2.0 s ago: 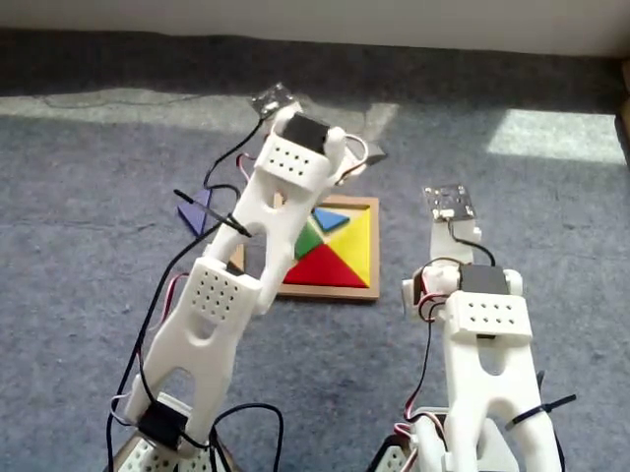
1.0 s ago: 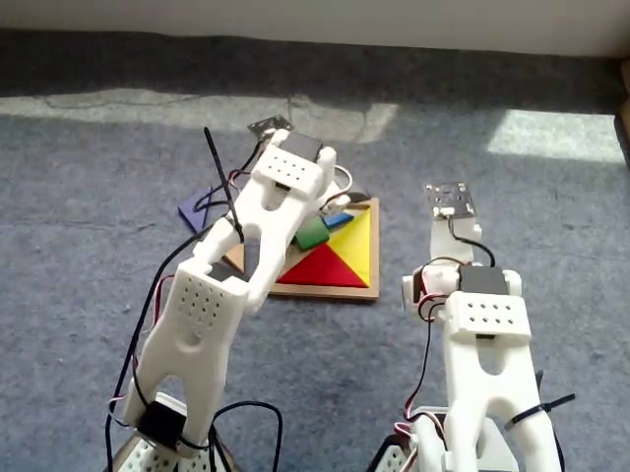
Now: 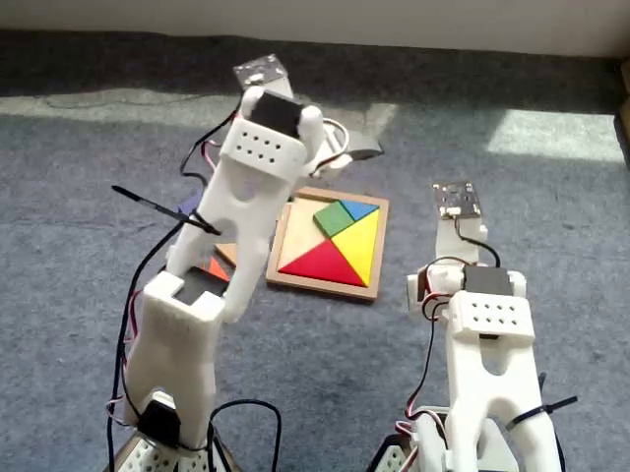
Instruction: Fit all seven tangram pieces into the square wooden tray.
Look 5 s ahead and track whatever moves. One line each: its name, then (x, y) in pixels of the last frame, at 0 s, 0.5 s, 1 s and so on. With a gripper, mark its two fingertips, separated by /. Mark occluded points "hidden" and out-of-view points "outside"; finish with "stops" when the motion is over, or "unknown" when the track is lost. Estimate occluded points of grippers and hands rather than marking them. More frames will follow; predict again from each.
small tan triangle: (233, 255) (233, 255) (233, 254) (232, 253) (231, 253) (252, 245) (278, 242) (302, 241) (315, 238) stops
left gripper: (291, 200)/(383, 152) (236, 242)/(317, 196) (213, 258)/(280, 221) (212, 258)/(263, 233) (212, 258)/(246, 245) (237, 250)/(269, 241) (263, 245)/(295, 239) (286, 243)/(329, 246) (292, 250)/(380, 257) (258, 272)/(343, 259) (225, 293)/(307, 261)

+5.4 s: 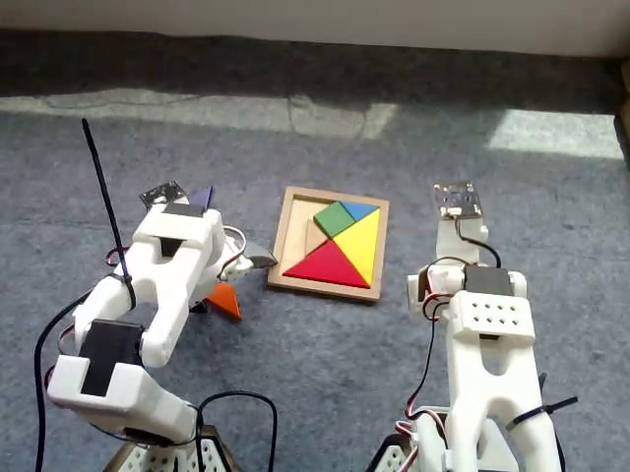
orange parallelogram: (219, 293) (231, 271) (243, 250) (263, 235) (286, 238) (294, 244) stops
left gripper: (199, 311)/(278, 263) (213, 280)/(273, 252) (227, 250)/(269, 241) (249, 230)/(280, 234) (274, 226)/(320, 236) (248, 216)/(312, 226) (183, 209)/(239, 205) (174, 212)/(237, 206) (180, 206)/(214, 209) (169, 208)/(219, 206) (168, 216)/(207, 217)

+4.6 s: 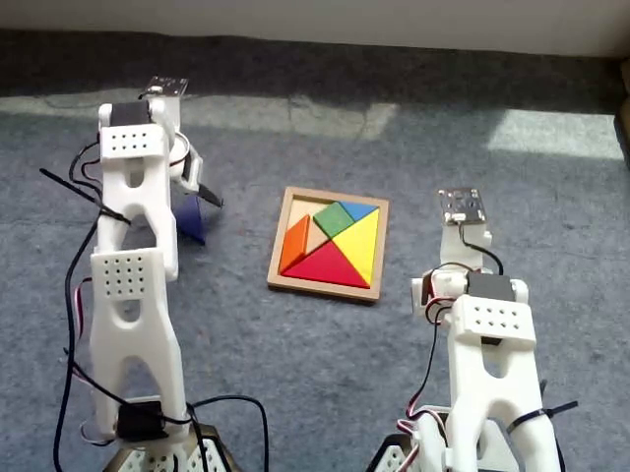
purple triangle: (190, 218) (189, 220) (188, 222) (214, 217) (240, 211) (274, 213) (288, 219) (293, 215) (298, 209) (303, 205) (305, 209)
left gripper: (166, 208)/(222, 206) (168, 218)/(203, 220) (170, 221)/(206, 225) (198, 215)/(231, 223) (227, 209)/(257, 221) (263, 204)/(289, 223) (275, 207)/(309, 236) (278, 207)/(306, 231) (281, 206)/(298, 221) (286, 205)/(296, 214) (300, 208)/(310, 215)

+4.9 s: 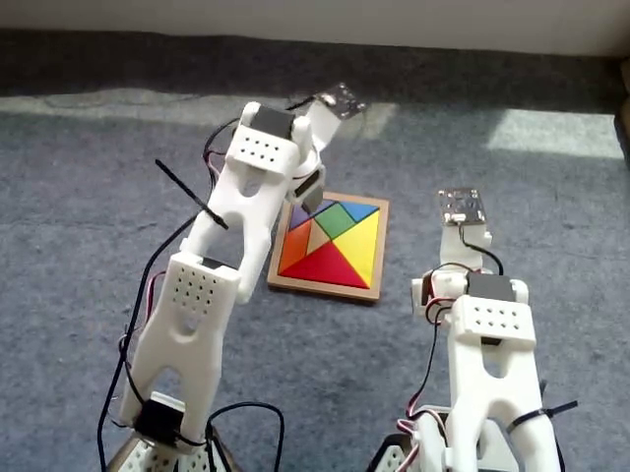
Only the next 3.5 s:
left gripper: (300, 207)/(310, 214) (300, 209)/(310, 216) (287, 190)/(297, 195) (266, 189)/(277, 193) (212, 263)/(222, 266) (181, 319)/(192, 322) (187, 348)/(198, 350) (190, 365)/(201, 367)
right gripper: (451, 315)/(440, 315) (451, 315)/(440, 315) (451, 315)/(440, 315) (450, 317)/(439, 317) (448, 331)/(437, 331) (444, 344)/(433, 344) (438, 355)/(427, 355) (434, 362)/(423, 362)

